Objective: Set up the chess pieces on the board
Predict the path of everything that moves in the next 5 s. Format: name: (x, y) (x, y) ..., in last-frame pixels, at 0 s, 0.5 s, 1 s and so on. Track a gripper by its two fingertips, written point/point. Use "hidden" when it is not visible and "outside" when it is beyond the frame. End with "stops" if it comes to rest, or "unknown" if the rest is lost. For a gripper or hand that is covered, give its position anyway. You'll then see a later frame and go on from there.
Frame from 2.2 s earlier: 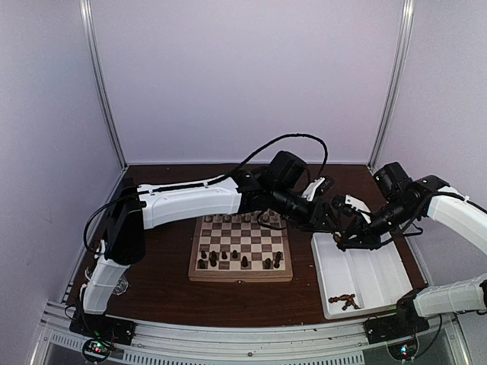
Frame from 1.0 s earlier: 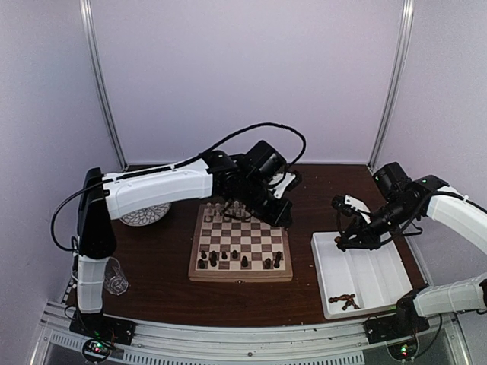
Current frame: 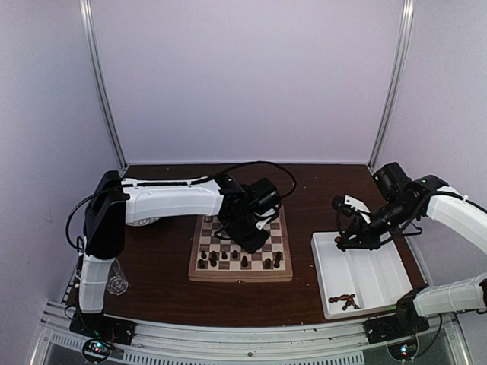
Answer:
dark bishop: (339, 240) (338, 240) (338, 240) (338, 240) (338, 240) (335, 239) (328, 236) hidden hidden hidden hidden
robot's left gripper: (252, 246)/(254, 248) (248, 249)/(250, 250) (246, 251)/(248, 253) (249, 252)/(251, 253) (248, 251)/(253, 254) (244, 246)/(252, 251) (291, 222)/(303, 222) (316, 240)/(326, 237) (321, 239)/(327, 236) (325, 239)/(328, 238) (321, 235)/(324, 234)
robot's right gripper: (339, 246)/(339, 244) (339, 246)/(339, 244) (338, 247)/(339, 244) (338, 247)/(339, 244) (338, 247)/(339, 244) (339, 247)/(339, 245) (330, 240)/(330, 237) (327, 239)/(326, 236) (327, 241)/(326, 238) (329, 243)/(329, 240) (335, 227)/(336, 216)

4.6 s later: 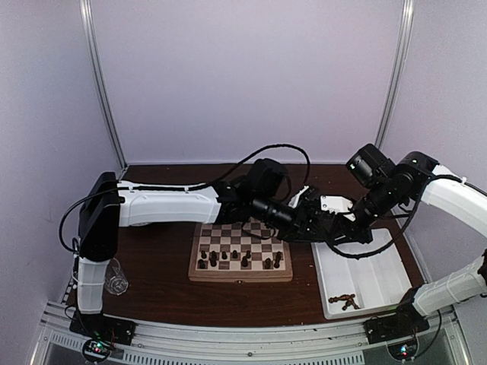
dark bishop: hidden hidden (330, 212) (330, 197) (329, 198) (326, 196) (310, 206) (279, 236) (257, 256) hidden hidden
robot's left gripper: (325, 239)/(328, 238) (318, 234)/(321, 233) (321, 210)/(323, 208) (320, 196)/(322, 195) (322, 198)/(323, 196) (322, 195)/(324, 193) (252, 196)/(264, 196) (163, 209)/(183, 213) (160, 236)/(179, 239) stops
robot's right gripper: (329, 243)/(329, 240) (342, 212)/(345, 201) (340, 196)/(338, 197) (340, 194)/(335, 200) (335, 195)/(331, 199) (333, 195)/(332, 196) (317, 213)/(317, 211) (283, 238)/(283, 235) (259, 253)/(258, 249) (245, 252)/(244, 248) (241, 258)/(240, 254)

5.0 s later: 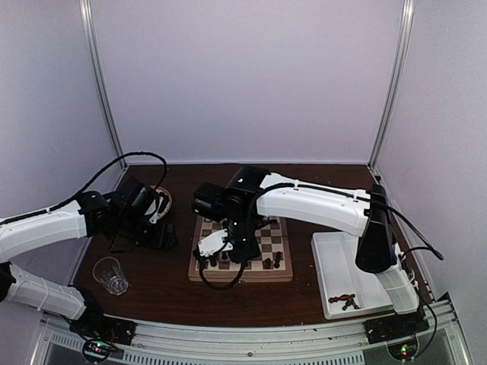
robot's left gripper: (158, 239)/(177, 242) (158, 240)/(178, 243) (159, 239)/(179, 242) (160, 239)/(179, 242) (160, 241)/(180, 243) (162, 241)/(182, 244) (186, 223)/(199, 228) (250, 240)/(258, 249) (255, 250)/(264, 263) (253, 255)/(259, 264) (257, 257)/(262, 264)
robot's right gripper: (242, 258)/(241, 254) (261, 264)/(260, 261) (258, 263)/(256, 259) (258, 265)/(256, 261) (259, 264)/(258, 261) (262, 266)/(258, 255) (295, 215)/(296, 203) (332, 225)/(337, 216) (329, 221)/(334, 212) stops

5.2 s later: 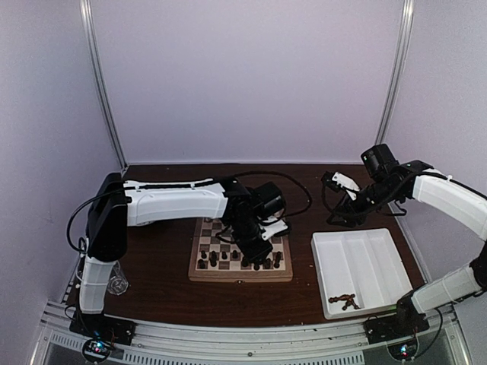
dark knight: (244, 262) (244, 262) (244, 262) (244, 262) (244, 262) (244, 262) (236, 263) (225, 264) stops
robot's left gripper: (257, 257)/(262, 264) (255, 260)/(259, 264) (257, 260)/(259, 263) (254, 257)/(259, 264) (244, 246)/(252, 255) (243, 255)/(247, 260) (243, 258)/(245, 261) (224, 260)/(226, 262) (223, 258)/(225, 260) (223, 257)/(227, 262) (227, 233)/(236, 242)
robot's right gripper: (328, 222)/(333, 213) (328, 222)/(333, 213) (328, 222)/(333, 213) (328, 223)/(333, 214) (328, 223)/(333, 214) (328, 223)/(333, 214) (328, 223)/(333, 214) (328, 223)/(333, 214) (328, 223)/(333, 215) (328, 224)/(332, 215) (349, 243)/(351, 232)

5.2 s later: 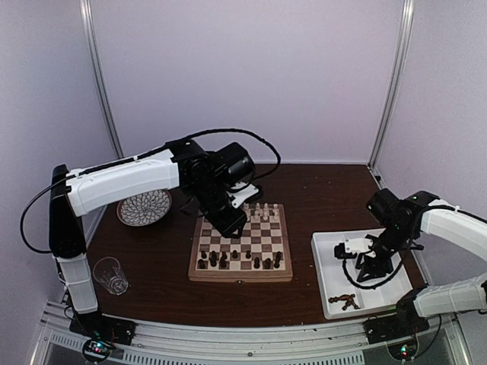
tall dark chess piece: (338, 299) (338, 299) (337, 296) (339, 275) (335, 259) (335, 254) (335, 253) (336, 254) (338, 257) (340, 256) (338, 251)
tall dark chess piece: (353, 303) (354, 303) (354, 302) (350, 287) (343, 273) (341, 270) (341, 269) (340, 269) (340, 267) (338, 265) (342, 274)
dark pawn: (346, 306) (347, 306) (347, 304) (345, 283) hidden hidden hidden hidden hidden hidden (348, 284)
robot's left gripper: (229, 228)/(239, 236) (229, 227)/(239, 236) (229, 228)/(239, 236) (260, 237)/(271, 241) (305, 246)/(316, 247) (326, 250)/(335, 249) (333, 253)/(339, 253) (335, 253)/(337, 252) (328, 258)/(330, 257) (330, 254)/(332, 254) (334, 250)/(336, 249)
robot's right gripper: (359, 280)/(357, 268) (350, 297)/(345, 285) (343, 299)/(340, 291) (343, 280)/(342, 275) (340, 264)/(339, 260) (338, 261)/(338, 257) (339, 260)/(339, 256) (340, 260)/(341, 254) (348, 260)/(348, 252) (351, 272)/(349, 260) (346, 264)/(345, 260)

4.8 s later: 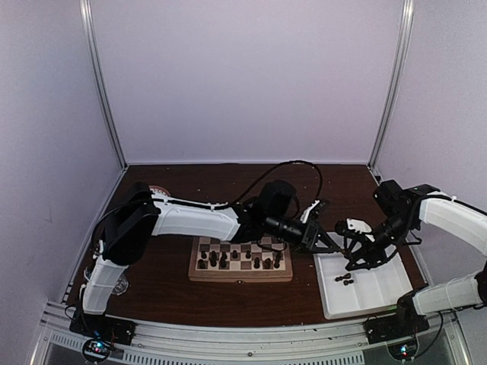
tall dark chess piece: (340, 251) (334, 250) (285, 239) (242, 252) (241, 258) (243, 260) (245, 262) (247, 264) stops
tall dark chess piece: (343, 277) (341, 268) (338, 261) stops
robot's left gripper: (334, 250)/(336, 249) (328, 250)/(330, 249) (287, 239)/(290, 240) (237, 250)/(240, 253) (238, 257)/(241, 260) (240, 259)/(243, 261) (241, 260)/(244, 263) (243, 260)/(246, 263) (240, 252)/(249, 259) (240, 249)/(249, 255) (243, 258)/(251, 264)

